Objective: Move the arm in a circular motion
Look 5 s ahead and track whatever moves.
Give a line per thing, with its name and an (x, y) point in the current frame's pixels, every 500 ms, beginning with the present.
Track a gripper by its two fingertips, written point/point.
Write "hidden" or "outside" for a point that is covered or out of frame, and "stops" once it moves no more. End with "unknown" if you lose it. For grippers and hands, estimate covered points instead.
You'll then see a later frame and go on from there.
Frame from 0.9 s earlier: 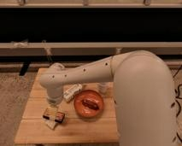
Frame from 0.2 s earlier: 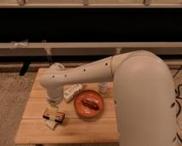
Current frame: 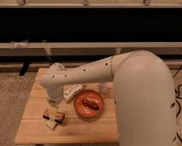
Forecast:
robot's right gripper: (51, 121)/(58, 102) (51, 121)/(58, 102) (51, 121)/(58, 102) (51, 124)/(57, 104) (62, 137)/(69, 113) (89, 131)/(96, 108) (104, 109)/(112, 91) (96, 95)/(103, 78) (76, 93)/(81, 76) (57, 103)/(59, 84) (49, 124)/(50, 100)

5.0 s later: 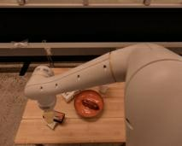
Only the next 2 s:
robot's right gripper: (49, 124)/(50, 100) (65, 135)/(68, 110) (92, 122)/(97, 100) (93, 107)/(97, 88) (76, 102)/(78, 84)

